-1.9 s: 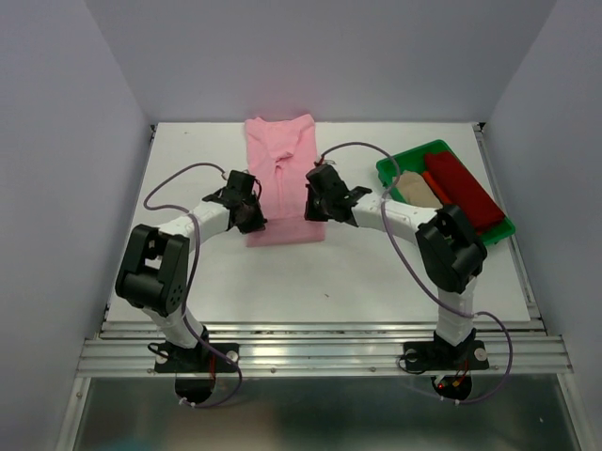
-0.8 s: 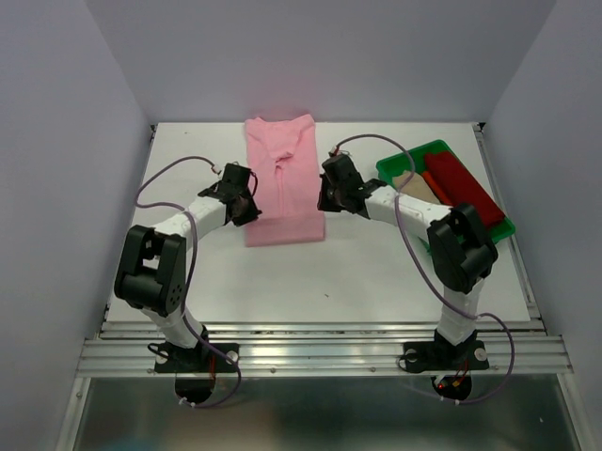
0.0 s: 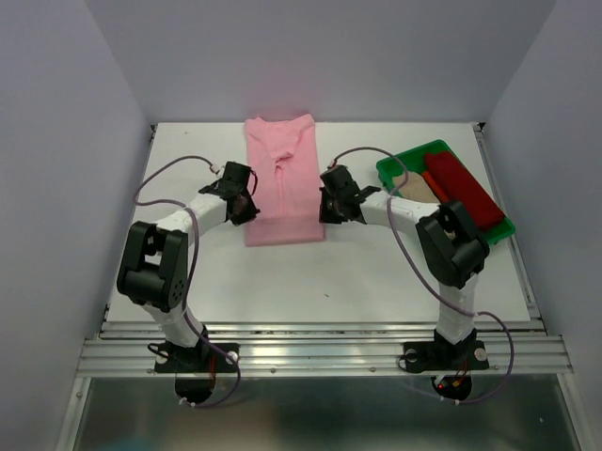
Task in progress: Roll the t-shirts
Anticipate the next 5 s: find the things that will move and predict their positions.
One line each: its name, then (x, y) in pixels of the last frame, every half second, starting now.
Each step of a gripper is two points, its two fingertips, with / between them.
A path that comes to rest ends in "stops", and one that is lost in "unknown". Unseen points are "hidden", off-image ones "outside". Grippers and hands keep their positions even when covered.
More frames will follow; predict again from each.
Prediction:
robot's left gripper: (252, 218)/(252, 218) (274, 226)/(274, 226) (272, 233)/(272, 233) (257, 232)/(257, 232) (258, 241)/(258, 241) (246, 226)/(246, 226) (234, 245)/(244, 239) (238, 247)/(250, 240) (246, 245)/(251, 242) (250, 243)/(252, 241) (251, 243)/(251, 243)
robot's right gripper: (321, 219)/(321, 219) (303, 228)/(303, 228) (309, 234)/(309, 234) (321, 224)/(321, 224) (320, 235)/(320, 235) (327, 222)/(327, 222) (327, 230)/(339, 231) (321, 235)/(332, 237) (320, 236)/(328, 237) (321, 236)/(326, 237) (324, 239)/(324, 239)

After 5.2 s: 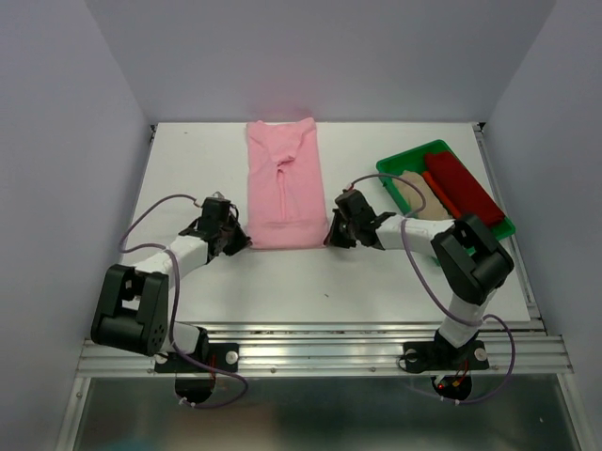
robot's left gripper: (249, 242)/(249, 242) (248, 243)/(248, 243) (249, 246)/(249, 246) (249, 249)/(249, 249) (250, 249)/(250, 249) (250, 249)/(250, 249) (249, 248)/(249, 248) (251, 236)/(251, 236) (252, 231)/(252, 231) stops
robot's right gripper: (327, 241)/(327, 241) (330, 243)/(330, 243) (331, 245)/(331, 245) (326, 244)/(335, 246) (324, 254)/(333, 256) (320, 257)/(324, 258) (322, 257)/(322, 257) (321, 250)/(321, 250) (322, 235)/(322, 235) (322, 222)/(322, 222) (322, 222)/(322, 222)

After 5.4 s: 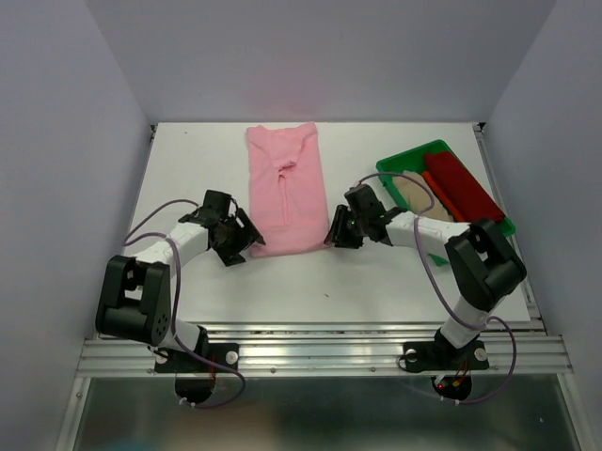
robot's left gripper: (245, 258)/(264, 242) (257, 232)/(257, 232) (265, 237)/(265, 237) (264, 231)/(264, 231) (262, 236)/(262, 236) (249, 243)/(258, 239) (249, 255)/(260, 249) (251, 253)/(260, 249) (249, 257)/(258, 252) (256, 253)/(256, 253) (259, 248)/(259, 248)
robot's right gripper: (325, 241)/(334, 244) (323, 225)/(323, 225) (322, 230)/(322, 230) (317, 220)/(317, 220) (324, 243)/(324, 243) (326, 235)/(335, 237) (325, 244)/(337, 246) (325, 245)/(334, 247) (328, 247)/(331, 247) stops

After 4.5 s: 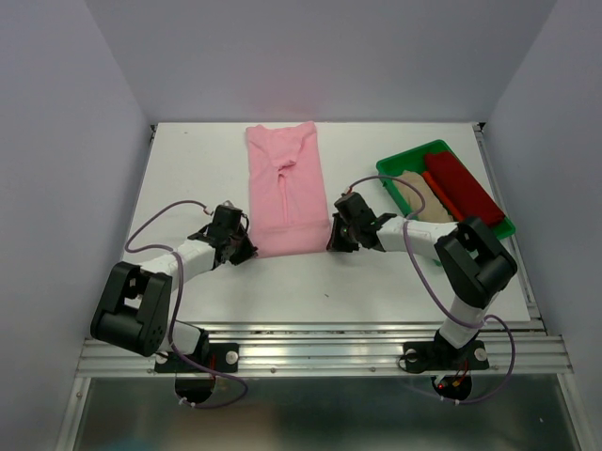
robot's left gripper: (256, 253)/(256, 253) (259, 248)/(259, 248) (256, 241)/(256, 241) (257, 239)/(257, 239) (246, 254)/(255, 248) (256, 233)/(256, 233) (267, 232)/(267, 232) (266, 233)/(266, 233) (279, 222)/(279, 222) (280, 228)/(280, 228) (262, 209)/(262, 209)
robot's right gripper: (329, 247)/(329, 247) (330, 244)/(330, 244) (330, 239)/(330, 239) (327, 233)/(327, 233) (331, 243)/(338, 243) (331, 218)/(331, 218) (321, 222)/(321, 222) (322, 221)/(322, 221) (303, 225)/(303, 225) (306, 228)/(306, 228) (330, 228)/(332, 228)

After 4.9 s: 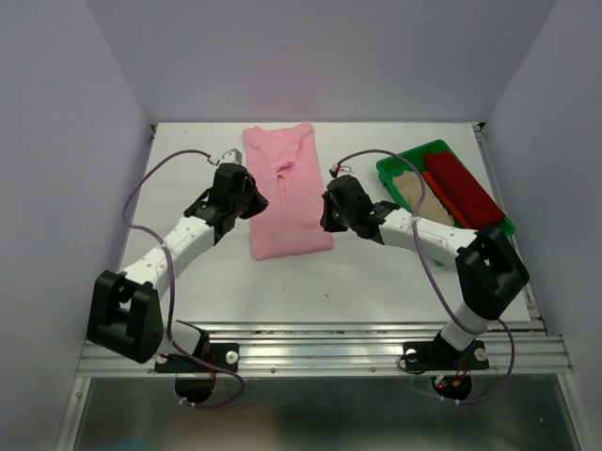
robot's left gripper: (267, 203)/(267, 203) (246, 245)/(251, 242) (247, 253)/(257, 248) (249, 259)/(257, 254) (256, 255)/(258, 254) (259, 253)/(259, 253) (258, 247)/(258, 247) stops
robot's right gripper: (324, 221)/(324, 221) (334, 237)/(342, 237) (327, 238)/(336, 239) (327, 242)/(336, 243) (327, 245)/(332, 246) (329, 247)/(329, 247) (331, 245)/(331, 245) (329, 244)/(332, 244) (326, 245)/(334, 246) stops

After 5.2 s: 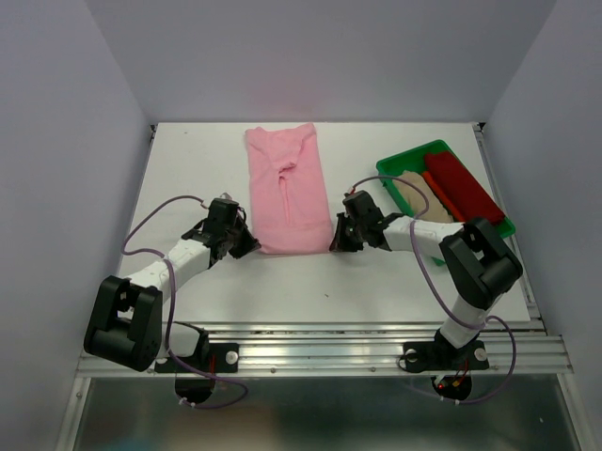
pink t-shirt: (288, 191) (288, 190) (288, 188) (287, 184) (286, 182) (286, 179) stops
robot's left gripper: (259, 245)/(259, 245) (259, 240)/(259, 240) (258, 235)/(258, 235) (258, 230)/(258, 230) (257, 223)/(257, 223) (257, 215)/(257, 215) (255, 210)/(255, 210) (247, 202)/(252, 199) (252, 192)/(252, 192) (258, 200)/(258, 200) (259, 201)/(259, 201)
robot's right gripper: (330, 249)/(330, 249) (331, 247)/(331, 247) (331, 240)/(331, 240) (328, 228)/(328, 228) (325, 217)/(325, 217) (324, 208)/(324, 208) (321, 203)/(321, 203) (317, 195)/(320, 196) (315, 194)/(325, 196) (319, 201)/(325, 202) (326, 212)/(326, 212)

